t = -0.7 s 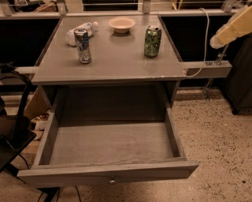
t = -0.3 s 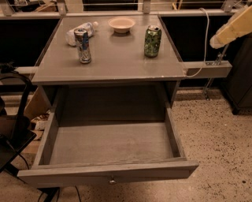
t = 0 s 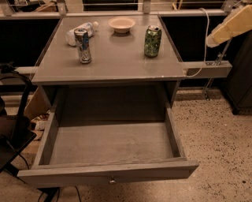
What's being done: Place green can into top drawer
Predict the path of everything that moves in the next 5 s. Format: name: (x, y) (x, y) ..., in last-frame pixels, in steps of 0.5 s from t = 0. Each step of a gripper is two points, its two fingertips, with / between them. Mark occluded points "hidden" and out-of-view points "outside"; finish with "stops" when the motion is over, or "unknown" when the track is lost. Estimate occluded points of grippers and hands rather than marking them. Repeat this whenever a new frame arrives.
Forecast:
green can: (152, 41) (152, 41) (152, 41) (152, 41) (152, 41) (153, 41) (153, 41) (153, 40) (157, 28) (165, 13) (172, 26)
robot gripper with yellow fingers: (208, 43)/(211, 38) (188, 41)/(192, 38) (173, 40)/(178, 36) (161, 39)/(167, 35) (149, 37)/(156, 33) (147, 38)/(154, 33) (146, 39)/(151, 33) (145, 39)/(150, 34) (149, 26)/(154, 21) (156, 11)/(161, 6) (162, 27)/(167, 17)

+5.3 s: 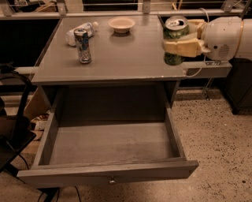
green can: (175, 41) (174, 55) (160, 71) (140, 90) (124, 104) (110, 117) (102, 123) (99, 125) (99, 125) (99, 128) (101, 136)
robot gripper with yellow fingers: (165, 46)/(171, 30) (164, 60)/(169, 44) (150, 76)/(156, 61) (131, 93)/(136, 79) (115, 108)/(121, 94) (101, 120)/(107, 107) (94, 128)/(100, 114) (92, 131)/(97, 117) (92, 131)/(97, 117) (91, 136)/(99, 114) (90, 147)/(105, 107)

